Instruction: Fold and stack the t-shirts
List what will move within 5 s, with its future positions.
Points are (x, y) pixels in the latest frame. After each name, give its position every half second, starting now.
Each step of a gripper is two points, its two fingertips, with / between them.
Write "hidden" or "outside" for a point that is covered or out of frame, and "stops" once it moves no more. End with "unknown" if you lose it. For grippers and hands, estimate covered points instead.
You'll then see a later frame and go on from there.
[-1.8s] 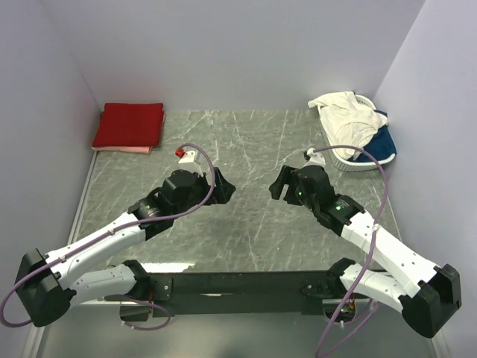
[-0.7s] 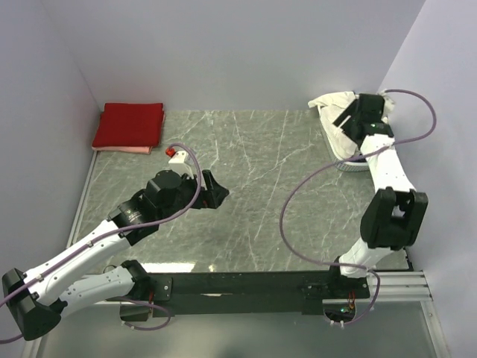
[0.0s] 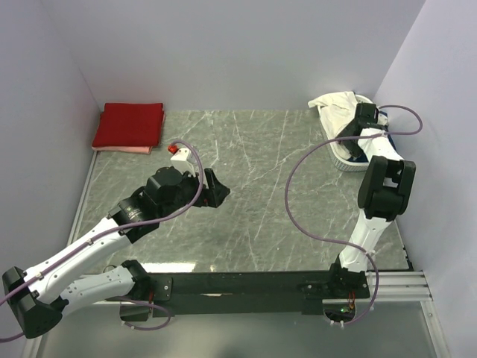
white t-shirt: (347, 122) (346, 121) (346, 115) (314, 119) (277, 142) (268, 172) (270, 182) (271, 182) (268, 181) (264, 184) (255, 185)
robot's left gripper: (206, 186)/(229, 189) (206, 186)/(229, 189) (207, 182)/(229, 183) (202, 181)/(223, 177) (197, 182)/(216, 176) (204, 195)/(222, 190) (216, 216)/(234, 214) (225, 216)/(237, 215) (230, 205)/(230, 205) (224, 201)/(224, 201) (217, 200)/(217, 200)
robot's right gripper: (341, 143)/(352, 153) (346, 146)/(346, 146) (359, 86)/(359, 86) (298, 54)/(298, 54) (282, 47)/(282, 47) (312, 128)/(320, 134) (272, 183)/(284, 187) (265, 190)/(278, 192) (279, 186)/(279, 186) (250, 193)/(263, 193) (265, 201)/(265, 201)

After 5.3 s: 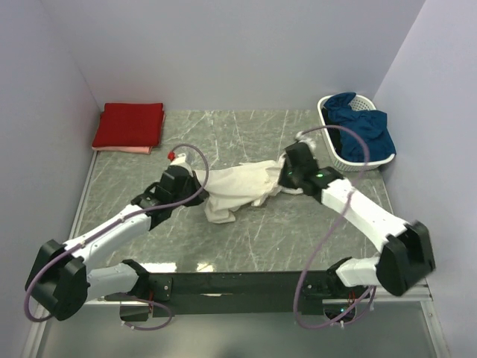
white t-shirt: (249, 186) (242, 182) (250, 178) (264, 171) (274, 168) (276, 167) (271, 157) (269, 164) (263, 159) (248, 103) (241, 99)
robot's left gripper: (207, 193)/(207, 193) (196, 162)/(209, 159) (188, 210)/(198, 206) (196, 213)/(209, 208) (202, 203)/(216, 198) (206, 187)/(206, 187) (170, 147)/(170, 147) (115, 130)/(116, 130) (163, 89)/(163, 89) (131, 19)/(131, 19) (145, 117)/(145, 117)
robot's right gripper: (281, 179)/(281, 179) (312, 151)/(312, 151) (325, 150)/(325, 150) (342, 128)/(342, 128) (342, 117)/(342, 117) (341, 114)/(341, 114) (359, 103)/(359, 103) (415, 104)/(415, 104) (359, 54)/(359, 54) (360, 11)/(360, 11) (325, 132)/(325, 132)

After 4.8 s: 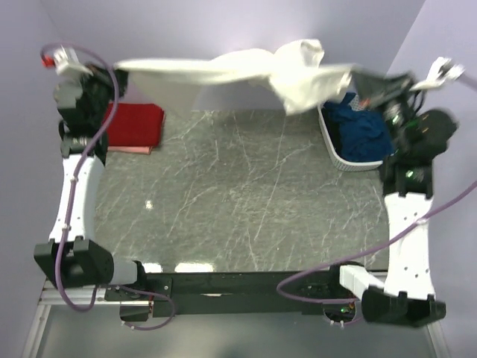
white t-shirt: (242, 76) (238, 149) (236, 164) (236, 164) (233, 162) stops
robot's left gripper: (127, 67)/(127, 67) (165, 192)/(165, 192) (160, 199)/(163, 195) (148, 206)/(157, 192) (157, 215)/(167, 203) (172, 195)/(175, 192) (168, 184)/(173, 179) (152, 195)/(163, 184) (164, 218)/(173, 210) (168, 214)/(176, 207) (174, 208)/(175, 207)
robot's right gripper: (351, 69)/(351, 69) (310, 200)/(310, 200) (312, 199)/(312, 199) (319, 195)/(319, 195) (320, 167)/(320, 167) (320, 158)/(320, 158) (321, 153)/(321, 153) (317, 157)/(317, 157) (316, 156)/(316, 156) stops

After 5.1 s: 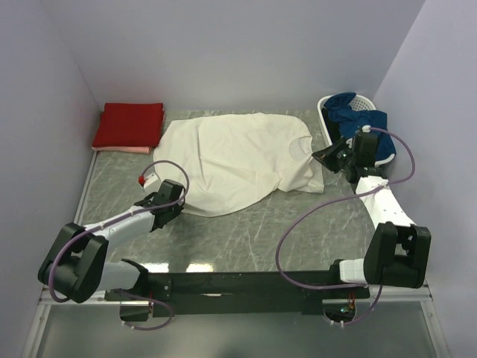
white t-shirt: (233, 161) (234, 162) (236, 168) (239, 179) (237, 180) (237, 174) stops
robot's left gripper: (174, 209)/(174, 209) (168, 210)/(168, 210) (161, 212)/(161, 212) (153, 208)/(153, 208) (168, 197)/(168, 197) (155, 189)/(155, 189) (151, 190)/(151, 190) (150, 192)/(152, 189) (141, 197)/(149, 186) (149, 219)/(157, 207) (155, 227)/(163, 215)
robot's right gripper: (313, 154)/(313, 154) (315, 172)/(315, 172) (324, 192)/(324, 192) (328, 208)/(328, 208) (318, 187)/(318, 187) (311, 168)/(311, 168) (311, 154)/(311, 154) (308, 150)/(311, 154) (311, 175)/(317, 181) (317, 195)/(324, 203) (319, 197)/(326, 204)

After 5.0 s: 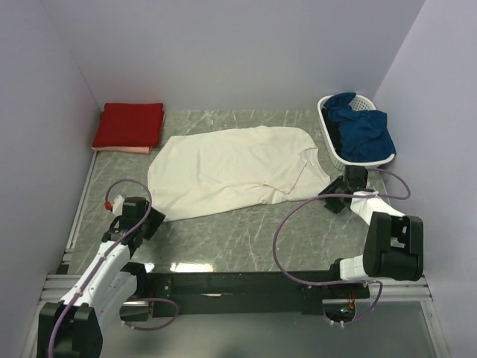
white t-shirt: (236, 172) (236, 172) (236, 172) (240, 187) stops
robot's left gripper: (155, 226)/(163, 215) (158, 218)/(159, 217) (151, 213)/(151, 213) (148, 221)/(148, 221) (138, 221)/(151, 202) (145, 209)/(160, 192) (150, 205)/(165, 188) (149, 205)/(165, 189) (153, 197)/(169, 181) (157, 178)/(174, 163) (160, 146)/(175, 139)
robot's right gripper: (319, 197)/(326, 205) (322, 195)/(324, 198) (330, 190)/(330, 190) (334, 217)/(334, 217) (321, 205)/(330, 215) (289, 206)/(298, 213) (288, 212)/(297, 219) (286, 211)/(292, 216) (278, 200)/(278, 200) (262, 182)/(271, 186) (260, 168)/(270, 172)

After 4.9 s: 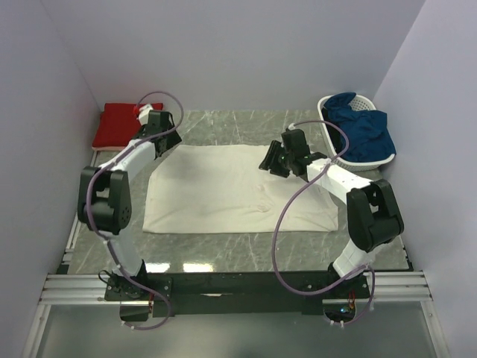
robot's left gripper: (158, 150)/(174, 140) (164, 154)/(180, 151) (179, 152)/(181, 152) (191, 158)/(191, 158) (203, 181)/(212, 180) (190, 160)/(202, 158) (188, 164)/(198, 163) stops
robot's right gripper: (260, 167)/(270, 171) (261, 170)/(271, 173) (264, 172)/(273, 175) (267, 172)/(276, 176) (271, 182)/(280, 185) (272, 181)/(281, 184) (274, 180)/(283, 183) (275, 180)/(284, 183) stops

